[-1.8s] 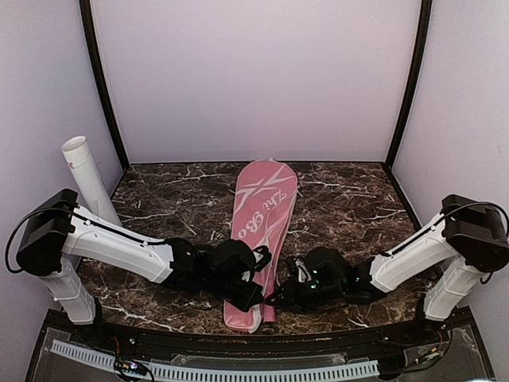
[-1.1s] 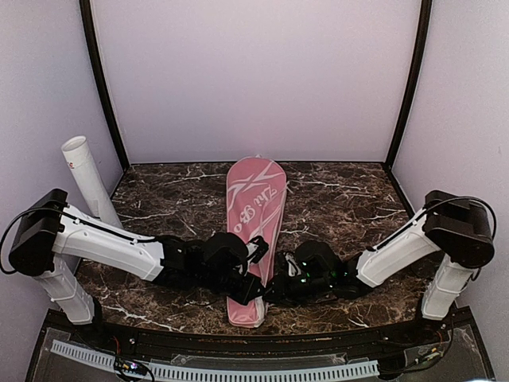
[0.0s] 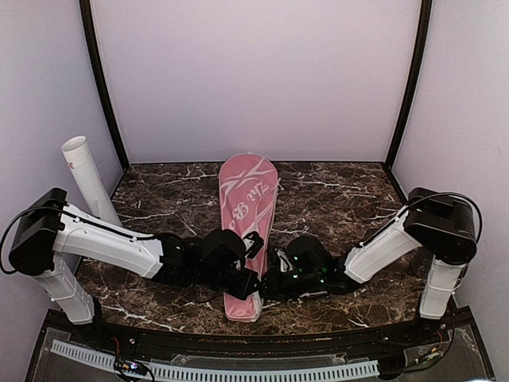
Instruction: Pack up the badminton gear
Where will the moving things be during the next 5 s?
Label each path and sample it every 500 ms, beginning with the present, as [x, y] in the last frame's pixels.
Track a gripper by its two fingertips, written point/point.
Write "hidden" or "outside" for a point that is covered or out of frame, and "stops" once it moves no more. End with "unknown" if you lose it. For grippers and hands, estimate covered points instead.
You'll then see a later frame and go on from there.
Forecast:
pink racket bag: [247, 229] [247, 231] [240, 232] [238, 234] [237, 234] [239, 235] [250, 241] [253, 250] stops
robot's left gripper: [261, 288]/[261, 288] [258, 287]/[258, 287] [230, 291]/[230, 292] [225, 260]/[245, 271] [238, 242]/[259, 256] [246, 249]/[247, 250] [248, 257]/[249, 258] [242, 264]/[242, 265] [240, 267]/[241, 268] stops
robot's right gripper: [251, 290]/[255, 292] [247, 285]/[255, 287] [264, 260]/[278, 263] [301, 238]/[320, 244] [315, 240]/[333, 248] [323, 238]/[341, 246] [342, 235]/[359, 243] [327, 226]/[339, 227] [320, 233]/[332, 229] [321, 236]/[332, 230] [320, 233]/[327, 229]

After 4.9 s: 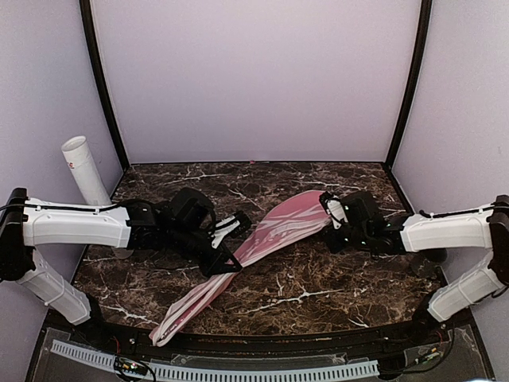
pink racket bag: [252, 253] [252, 253] [264, 250] [279, 245] [290, 240] [295, 238] [297, 237] [300, 235] [304, 233] [313, 237] [326, 247]
robot's left gripper: [239, 268]/[240, 268] [239, 268]/[240, 269] [245, 269]/[246, 270] [267, 264]/[268, 265] [239, 253]/[250, 269] [206, 291]/[218, 308] [210, 302]/[218, 315] [220, 307]/[221, 309] [229, 307]/[229, 308] [229, 305]/[230, 306] [227, 299]/[234, 308]
robot's right gripper: [320, 233]/[327, 229] [323, 230]/[323, 230] [311, 241]/[311, 241] [287, 266]/[288, 266] [301, 249]/[301, 249] [313, 242]/[314, 242] [314, 241]/[314, 241] [308, 250]/[308, 250] [272, 296]/[272, 296] [245, 327]/[245, 327] [238, 333]/[243, 328]

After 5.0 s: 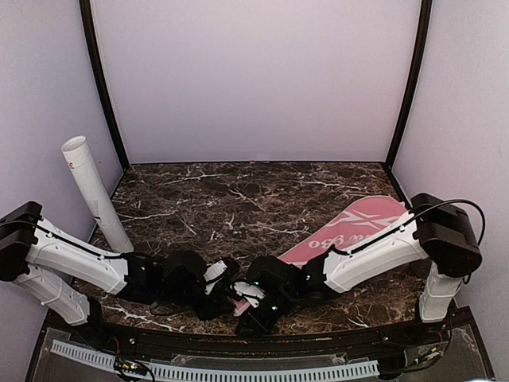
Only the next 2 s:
robot's left gripper: [226, 297]/[234, 308] [211, 256]/[230, 271] [203, 219]/[223, 226] [165, 202]/[186, 208] [142, 215]/[167, 221]
robot's right gripper: [237, 334]/[244, 326] [247, 287]/[265, 274] [291, 212]/[314, 213] [372, 200]/[394, 207] [384, 203]/[407, 209]

